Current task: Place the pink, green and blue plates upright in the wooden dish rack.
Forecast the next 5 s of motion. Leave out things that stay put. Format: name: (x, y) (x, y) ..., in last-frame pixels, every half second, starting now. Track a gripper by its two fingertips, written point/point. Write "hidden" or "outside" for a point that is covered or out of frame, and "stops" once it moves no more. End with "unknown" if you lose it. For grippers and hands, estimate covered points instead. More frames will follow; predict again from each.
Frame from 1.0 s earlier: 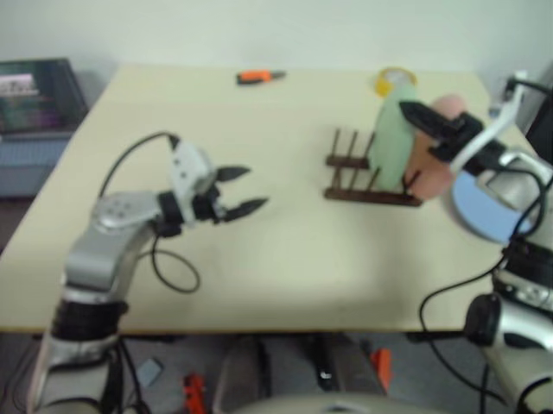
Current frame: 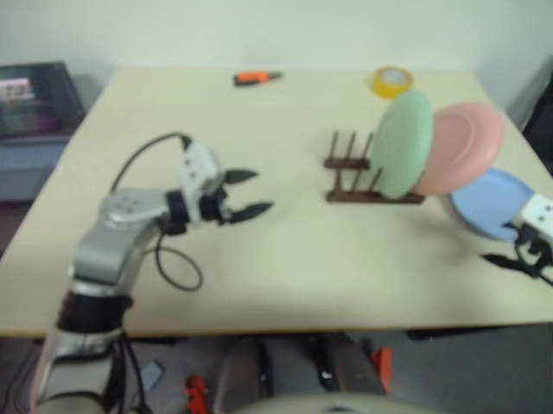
pink plate: (455, 148) (454, 153) (460, 155) (446, 147) (441, 146) stops
blue plate: (498, 204) (499, 204) (505, 206) (502, 205) (501, 205) (500, 205) (499, 204) (499, 207) (503, 211) (523, 203) (551, 127)
left gripper: (258, 173)/(275, 204) (260, 177)/(275, 206) (260, 179)/(275, 208) (262, 179)/(278, 209) (263, 179)/(278, 209) (263, 180)/(279, 210) (264, 180)/(279, 210) (264, 182)/(279, 211) (265, 181)/(281, 211) (276, 176)/(289, 208) (287, 176)/(299, 209)
right gripper: (480, 256)/(502, 225) (462, 232)/(486, 199) (452, 214)/(478, 180) (446, 179)/(476, 140) (448, 191)/(477, 153) (461, 223)/(486, 189) (474, 255)/(495, 226) (476, 248)/(490, 231) (481, 241)/(488, 235) (500, 230)/(507, 225) (539, 154)/(544, 150)

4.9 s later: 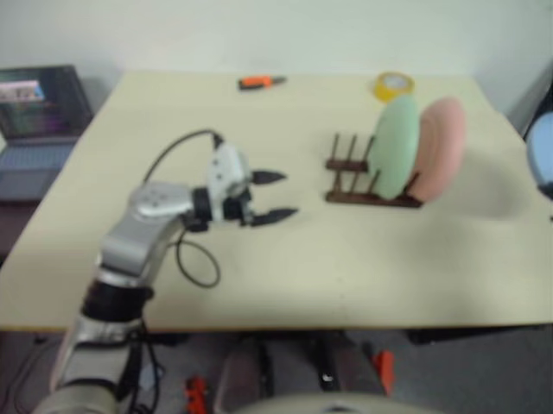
blue plate: (551, 154) (550, 22) (400, 16) (370, 59) (356, 96) (359, 103) (355, 121) (355, 139) (359, 143) (351, 141) (353, 141)
left gripper: (287, 177)/(299, 210) (288, 173)/(300, 206) (279, 174)/(292, 206) (275, 177)/(289, 209) (276, 180)/(289, 213) (272, 179)/(287, 210) (271, 179)/(286, 211) (271, 179)/(285, 211) (254, 176)/(269, 208) (214, 170)/(231, 202) (180, 171)/(200, 202)
right gripper: (537, 187)/(543, 184) (545, 20)/(550, 16) (412, 0)/(417, 0) (376, 54)/(380, 53) (358, 95)/(362, 93) (360, 103)/(365, 101) (362, 110)/(366, 108) (365, 97)/(382, 93) (431, 131)/(454, 106) (507, 191)/(527, 173) (504, 195)/(524, 176)

